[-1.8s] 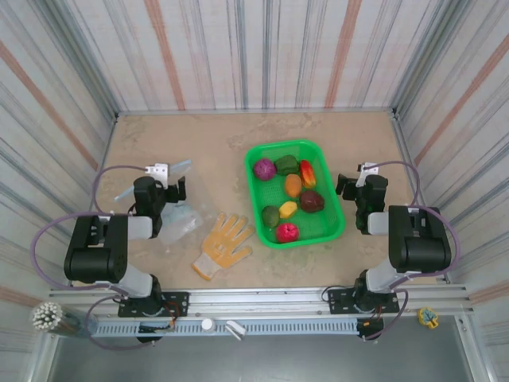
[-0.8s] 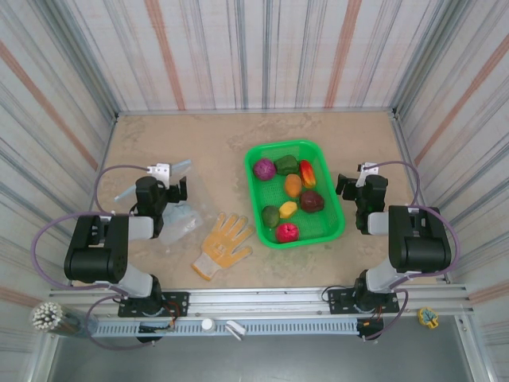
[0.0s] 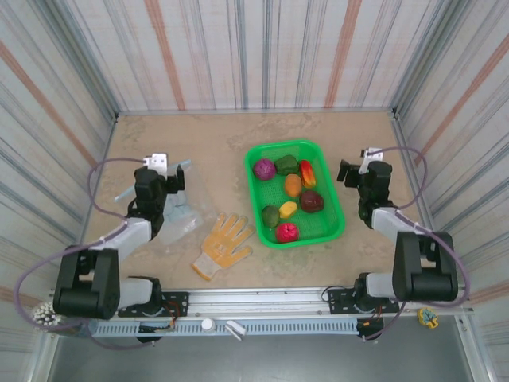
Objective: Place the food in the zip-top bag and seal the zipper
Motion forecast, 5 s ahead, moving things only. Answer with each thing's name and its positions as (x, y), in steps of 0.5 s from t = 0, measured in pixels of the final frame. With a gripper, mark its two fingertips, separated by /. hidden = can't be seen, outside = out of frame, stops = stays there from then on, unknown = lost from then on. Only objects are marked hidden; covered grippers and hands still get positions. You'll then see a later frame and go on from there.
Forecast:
clear zip-top bag: (169, 205) (169, 205) (169, 205) (169, 205) (169, 205) (169, 205) (165, 206) (160, 206) (154, 206) (178, 188) (202, 170)
robot's left gripper: (150, 166)/(179, 166) (178, 164)/(210, 170) (170, 202)/(196, 193) (156, 204)/(179, 186) (149, 197)/(157, 176) (153, 194)/(157, 174) (151, 188)/(155, 167) (152, 192)/(155, 175) (158, 179)/(158, 179) (191, 142)/(191, 141) (216, 167)/(216, 167)
robot's right gripper: (342, 161)/(369, 164) (302, 144)/(334, 138) (288, 203)/(306, 200) (267, 221)/(282, 215) (270, 193)/(288, 189) (274, 189)/(295, 184) (273, 191)/(296, 185) (274, 188)/(297, 180) (277, 185)/(299, 178) (275, 182)/(295, 175) (249, 186)/(265, 183)

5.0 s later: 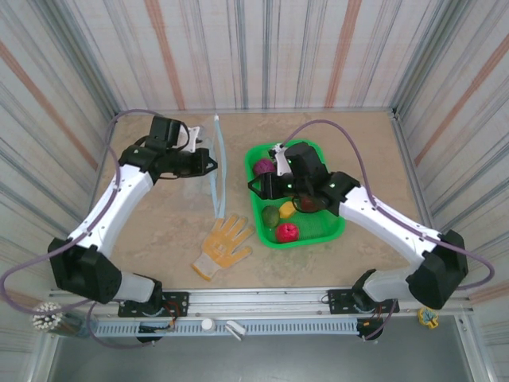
clear zip-top bag: (202, 170) (210, 183) (215, 186) (218, 183) (220, 181) (221, 176) (219, 179) (212, 188) stops
robot's left gripper: (216, 166)/(216, 166) (225, 185)/(226, 185) (208, 184)/(209, 184) (206, 186)/(206, 186) (210, 185)/(213, 186) (203, 174)/(203, 174) (200, 176)/(200, 176) (198, 184)/(199, 184) (215, 183)/(215, 183) stops
robot's right gripper: (249, 186)/(265, 183) (228, 182)/(240, 179) (245, 180)/(245, 180) (250, 180)/(250, 180) (242, 177)/(243, 177) (252, 172)/(254, 173) (248, 172)/(259, 171) (244, 176)/(264, 172) (289, 201)/(310, 199) (298, 206)/(322, 201) (299, 202)/(319, 198)

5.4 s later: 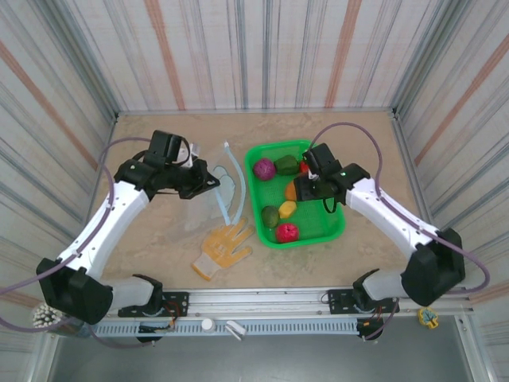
clear zip-top bag: (213, 189) (220, 189) (227, 189) (228, 185) (226, 182) (223, 181) (223, 181) (223, 181) (223, 181) (223, 183) (224, 186)
dark maroon fruit: hidden hidden (241, 179) (228, 186) (204, 194) stops
bright red apple: (287, 232) (287, 232) (287, 232) (287, 232) (287, 232) (288, 232) (289, 230) (290, 228) (279, 201) (246, 177) (227, 196)
robot's left gripper: (218, 184)/(219, 183) (226, 181)/(226, 181) (231, 178)/(231, 178) (231, 174)/(231, 174) (223, 172)/(223, 172) (221, 176)/(221, 176) (221, 177)/(221, 177) (221, 176)/(221, 176) stops
robot's right gripper: (297, 190)/(318, 188) (250, 179)/(268, 174) (233, 188)/(253, 184) (230, 183)/(253, 180) (257, 165)/(275, 165) (274, 213)/(296, 213) (275, 233)/(297, 231) (280, 226)/(297, 225) (278, 187)/(295, 186) (234, 177)/(251, 175) (221, 192)/(243, 188)

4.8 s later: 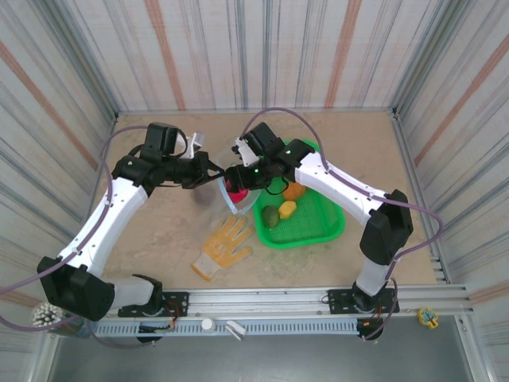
bright red apple: (236, 190) (207, 207) stops
orange fruit: (293, 189) (293, 189) (293, 189) (293, 189) (293, 190) (293, 186) (282, 163) (251, 159) (231, 184) (226, 196) (226, 196)
robot's right gripper: (222, 189)/(242, 186) (226, 190)/(247, 186) (259, 168)/(280, 166) (280, 183)/(304, 188) (281, 181)/(302, 194) (286, 182)/(299, 191) (286, 156)/(300, 164) (238, 157)/(253, 158) (219, 178)/(239, 178) (225, 169)/(245, 170) (269, 151)/(286, 156)

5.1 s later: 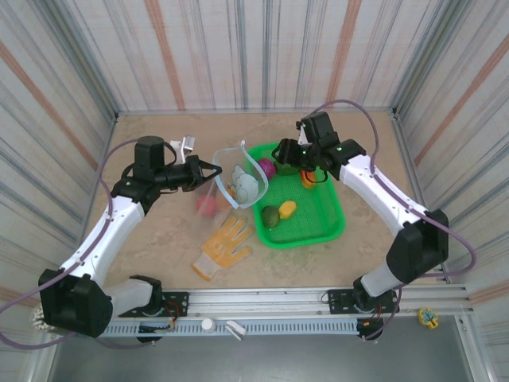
purple cabbage: (264, 169) (264, 169) (264, 168) (264, 166) (264, 166) (269, 168) (257, 165) (246, 162) (232, 184) stops
robot's right gripper: (273, 154)/(290, 160) (261, 164)/(279, 170) (258, 162)/(274, 170) (260, 160)/(275, 168) (255, 161)/(274, 171) (257, 168)/(273, 175) (270, 140)/(287, 147) (238, 169)/(255, 167) (221, 183)/(243, 177) (228, 172)/(246, 168) (276, 166)/(292, 167)

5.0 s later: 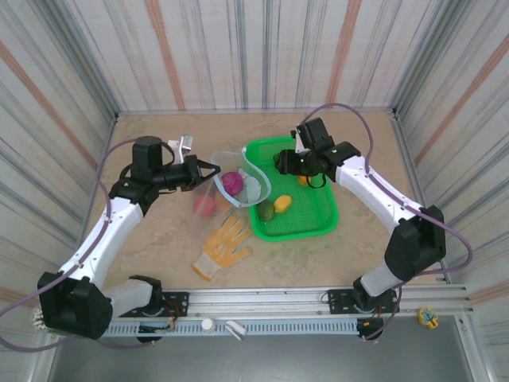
green avocado: (266, 210) (266, 210) (266, 210) (266, 210) (267, 205) (257, 191) (236, 173) (229, 157) (198, 202) (200, 207) (201, 211)
robot's left gripper: (219, 170)/(219, 170) (216, 168)/(216, 168) (215, 168)/(215, 167) (211, 165)/(211, 165) (211, 164)/(211, 164) (211, 164)/(211, 164) (213, 162)/(214, 162) (212, 159)/(212, 158) stops
robot's right gripper: (276, 165)/(292, 167) (260, 202)/(276, 201) (262, 196)/(277, 195) (262, 206)/(277, 208) (260, 210)/(273, 211) (269, 184)/(282, 183) (232, 181)/(244, 177) (225, 165)/(237, 161) (211, 197)/(228, 187) (233, 177)/(246, 170) (278, 172)/(286, 171)

